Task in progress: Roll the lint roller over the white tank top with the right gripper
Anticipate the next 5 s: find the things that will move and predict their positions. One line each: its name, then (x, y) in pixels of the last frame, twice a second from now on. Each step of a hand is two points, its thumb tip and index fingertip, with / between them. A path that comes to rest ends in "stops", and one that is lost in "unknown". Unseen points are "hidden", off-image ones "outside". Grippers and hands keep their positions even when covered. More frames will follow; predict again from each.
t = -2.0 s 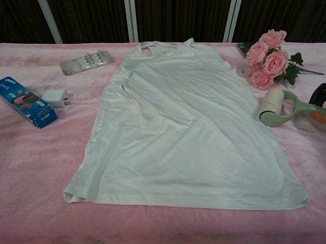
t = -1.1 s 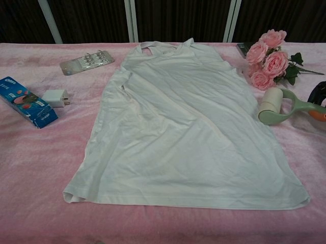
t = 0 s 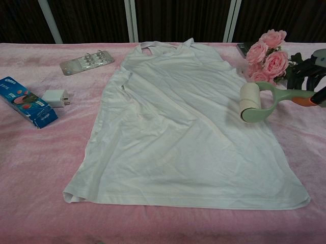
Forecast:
green lint roller: (281, 100) (270, 103) (261, 108) (243, 106) (219, 105) (205, 106) (220, 108) (241, 110) (262, 111) (268, 110) (239, 106)
right robot hand: (312, 101)/(289, 91) (298, 102)/(277, 93) (285, 108)/(267, 99) (266, 106)/(250, 96) (239, 105)/(225, 95) (225, 105)/(211, 95) (242, 108)/(227, 98) (265, 111)/(248, 101) (287, 112)/(269, 102) (293, 110)/(275, 101) (262, 104)/(244, 96)

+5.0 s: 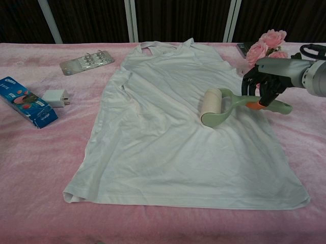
green lint roller: (239, 106) (208, 111) (192, 111) (207, 111) (238, 111) (268, 111) (289, 103) (306, 85) (324, 87) (325, 103) (325, 115)
right robot hand: (262, 104)/(244, 96) (229, 108)/(213, 100) (213, 108)/(199, 100) (228, 109)/(212, 100) (261, 109)/(243, 101) (293, 109)/(273, 101) (310, 109)/(289, 101) outside outside outside outside

